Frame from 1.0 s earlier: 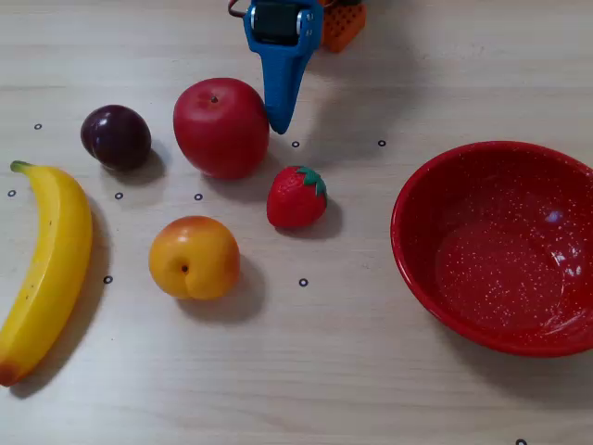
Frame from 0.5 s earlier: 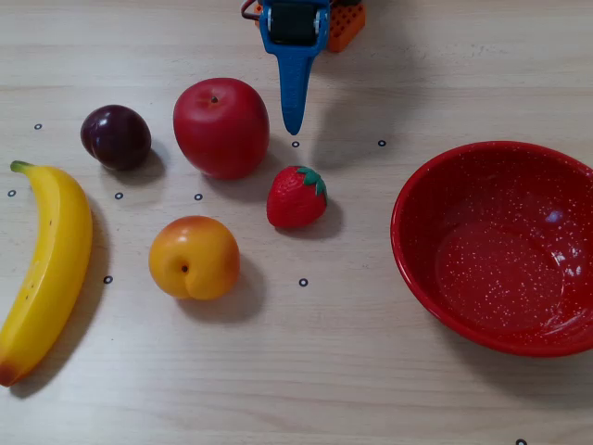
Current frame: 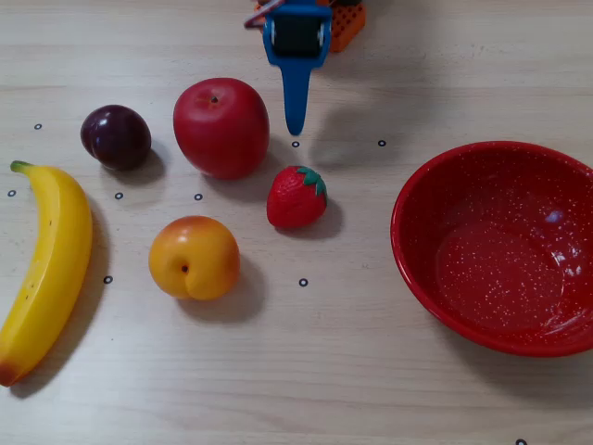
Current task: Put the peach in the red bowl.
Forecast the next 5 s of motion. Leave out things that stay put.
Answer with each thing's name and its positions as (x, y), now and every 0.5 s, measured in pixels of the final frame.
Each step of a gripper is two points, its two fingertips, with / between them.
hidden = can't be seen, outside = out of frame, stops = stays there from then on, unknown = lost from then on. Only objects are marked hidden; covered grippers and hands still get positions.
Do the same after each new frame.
yellow-orange peach: (195, 258) (195, 258) (195, 258) (195, 258) (195, 258) (195, 258) (195, 257) (195, 256) (322, 217) (481, 169) (559, 166)
blue robot gripper: (295, 133)/(296, 125) (256, 115)/(258, 108) (184, 188)/(202, 151) (176, 277)/(195, 194) (185, 324)/(198, 219) (190, 333)/(200, 227) (192, 325)/(199, 226) (195, 318)/(198, 225) (328, 265)/(306, 195) (494, 200)/(441, 158) (591, 182)/(512, 149)

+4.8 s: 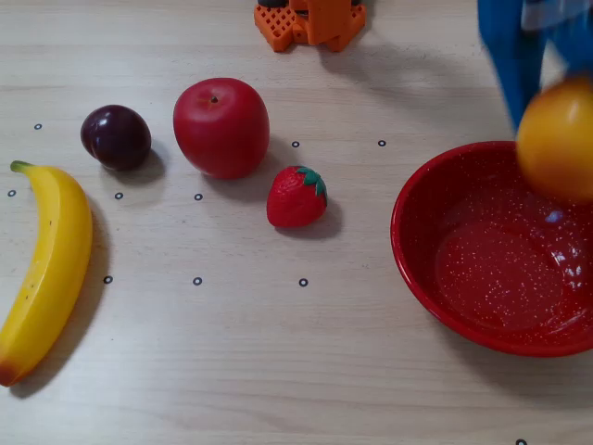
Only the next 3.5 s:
yellow-orange peach: (576, 140) (533, 206) (490, 272) (483, 286) stops
blue robot gripper: (591, 161)/(522, 135) (590, 212)/(498, 170) (588, 263)/(474, 204) (480, 182)/(409, 143) (345, 67)/(332, 58) (306, 88)/(306, 82) (299, 123)/(299, 116) (299, 130)/(299, 122)

